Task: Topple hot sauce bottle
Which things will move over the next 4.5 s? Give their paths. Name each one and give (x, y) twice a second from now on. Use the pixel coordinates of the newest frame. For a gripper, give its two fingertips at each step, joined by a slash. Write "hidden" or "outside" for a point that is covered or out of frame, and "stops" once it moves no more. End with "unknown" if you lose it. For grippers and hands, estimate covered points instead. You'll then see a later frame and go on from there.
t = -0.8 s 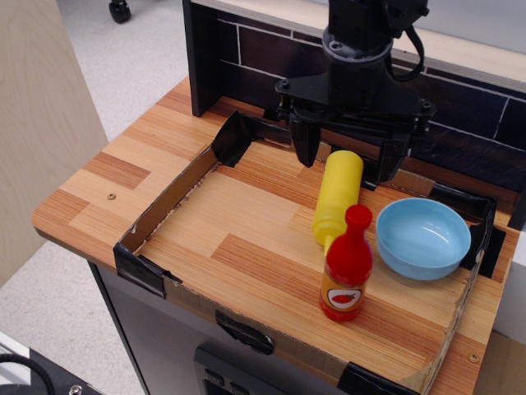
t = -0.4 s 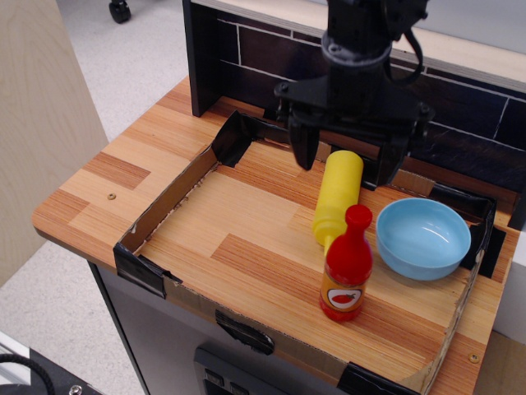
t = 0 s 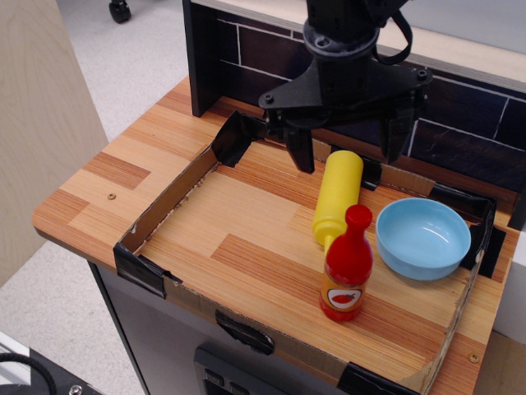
red hot sauce bottle: (347, 270) (347, 270) (347, 270) (347, 270) (345, 272) (337, 285) (316, 292) (287, 288) (277, 291) (270, 294)
black robot gripper: (307, 172)/(391, 162) (305, 195)/(393, 178) (307, 219)/(395, 198) (318, 241)/(394, 224) (340, 250)/(375, 243) (322, 250)/(353, 238) (278, 245)/(305, 230) (232, 250)/(259, 233) (214, 260)/(256, 235) (200, 268)/(254, 237)

